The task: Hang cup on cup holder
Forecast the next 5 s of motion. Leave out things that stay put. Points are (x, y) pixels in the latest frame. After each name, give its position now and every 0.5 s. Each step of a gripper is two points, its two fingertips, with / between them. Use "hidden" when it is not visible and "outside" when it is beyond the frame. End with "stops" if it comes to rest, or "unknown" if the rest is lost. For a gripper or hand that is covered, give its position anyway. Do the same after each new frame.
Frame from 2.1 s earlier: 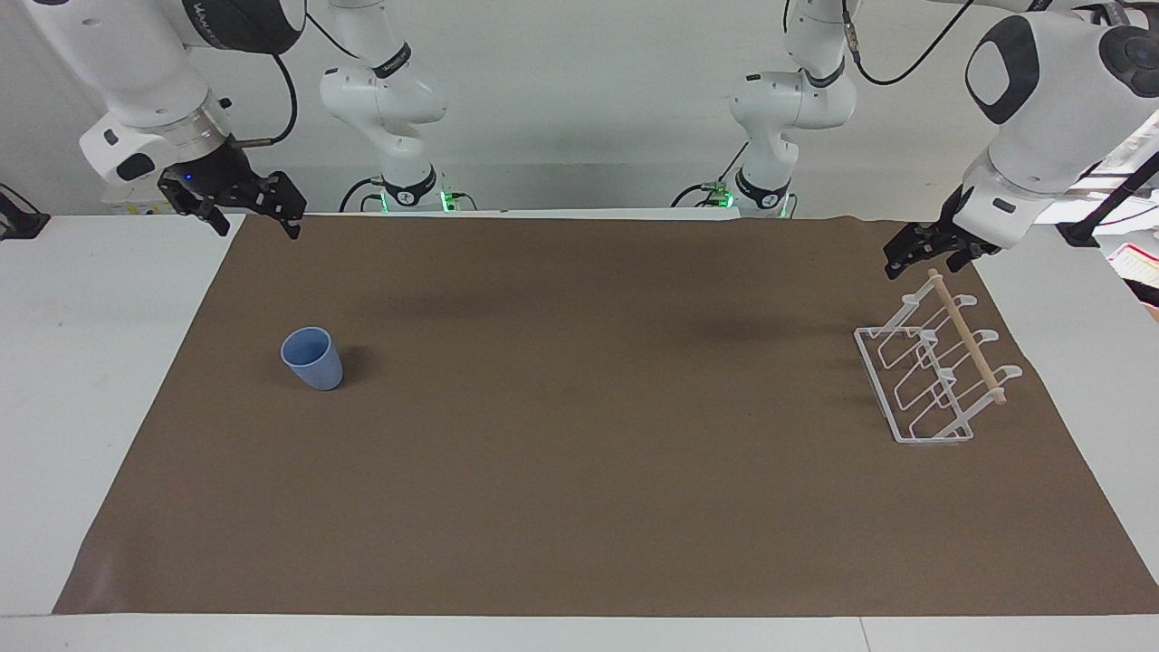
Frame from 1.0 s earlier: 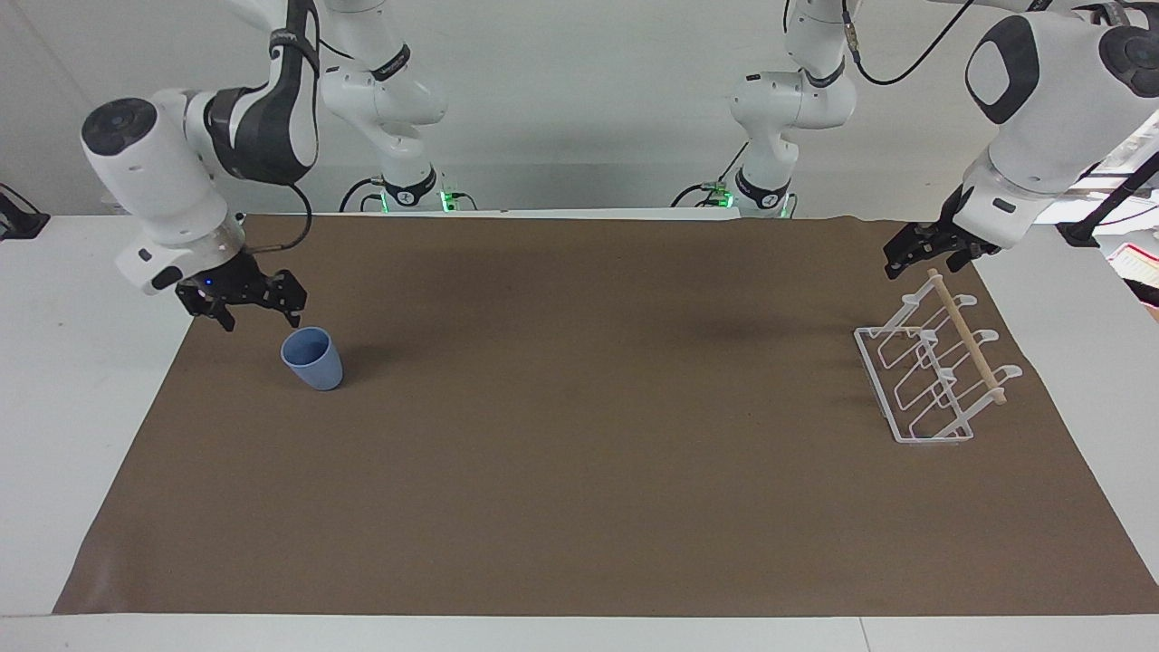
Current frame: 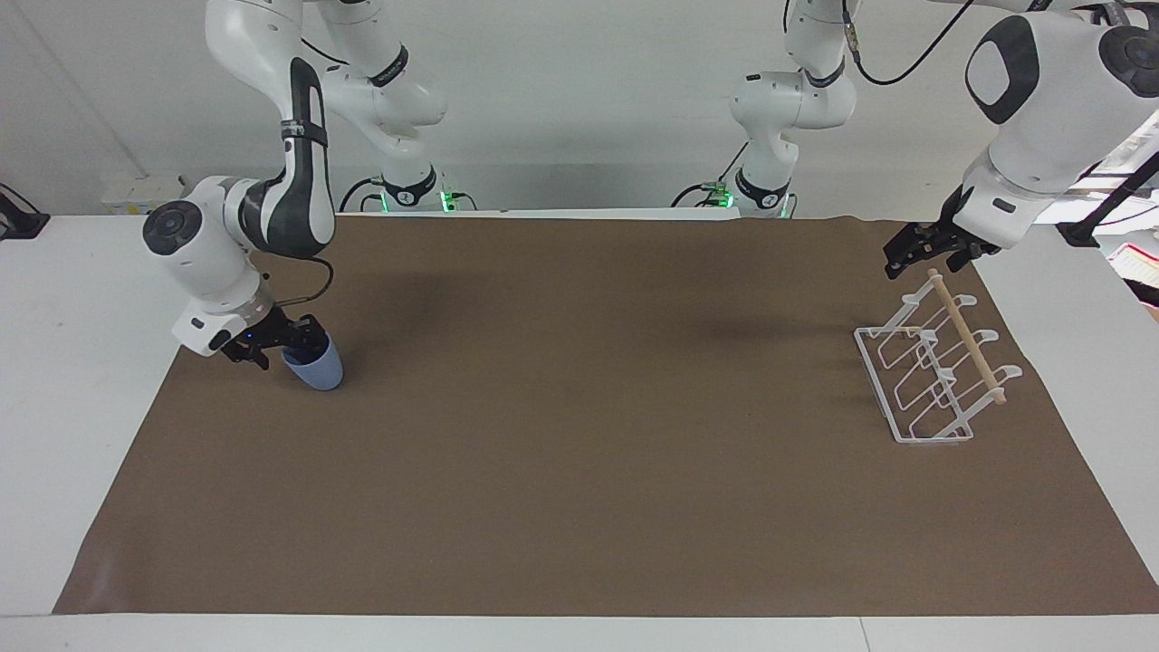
blue plastic cup: (311, 357) (309, 356) (396, 322) (531, 274) (631, 247) (672, 242) (669, 244) (666, 246) (666, 247) (687, 255) (810, 293)
robot's left gripper: (894, 272)/(952, 265) (893, 271)/(950, 264) (853, 279)/(890, 254) (739, 253)/(755, 212) (726, 245)/(721, 195) (716, 251)/(709, 200) (700, 268)/(696, 219) (695, 284)/(690, 236) (683, 277)/(680, 241) (703, 285)/(698, 248) (831, 316)/(825, 280)
robot's right gripper: (269, 366)/(316, 356) (292, 366)/(299, 365) (350, 338)/(353, 337) (528, 283)/(529, 282) (629, 262)/(630, 260) (660, 256)/(661, 255) (658, 258)/(659, 256) (657, 260)/(658, 259) (656, 260)/(657, 259) (644, 269)/(658, 258) (505, 306)/(532, 283)

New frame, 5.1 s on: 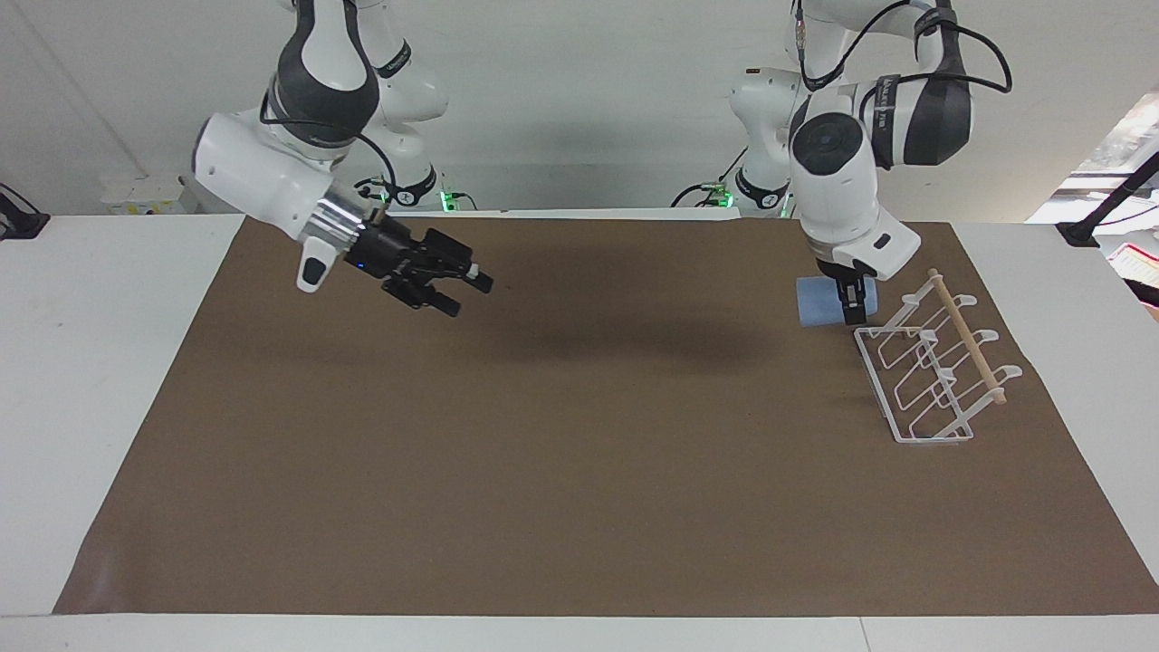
blue plastic cup: (835, 301) (931, 302) (958, 328) (957, 346) (944, 366) (932, 386) (931, 390) stops
robot's left gripper: (859, 318)/(853, 281) (959, 315)/(948, 273) (993, 343)/(976, 300) (988, 362)/(971, 320) (984, 379)/(966, 339) (958, 402)/(941, 366) (963, 404)/(933, 359) (951, 369)/(933, 316) (959, 343)/(967, 288) (926, 307)/(958, 263) (909, 248)/(960, 232)
robot's right gripper: (462, 310)/(492, 288) (303, 294)/(358, 284) (223, 218)/(289, 218) (248, 221)/(316, 219) (257, 223)/(323, 219) (259, 223)/(325, 220) (258, 223)/(324, 220) (246, 222)/(312, 220) stops

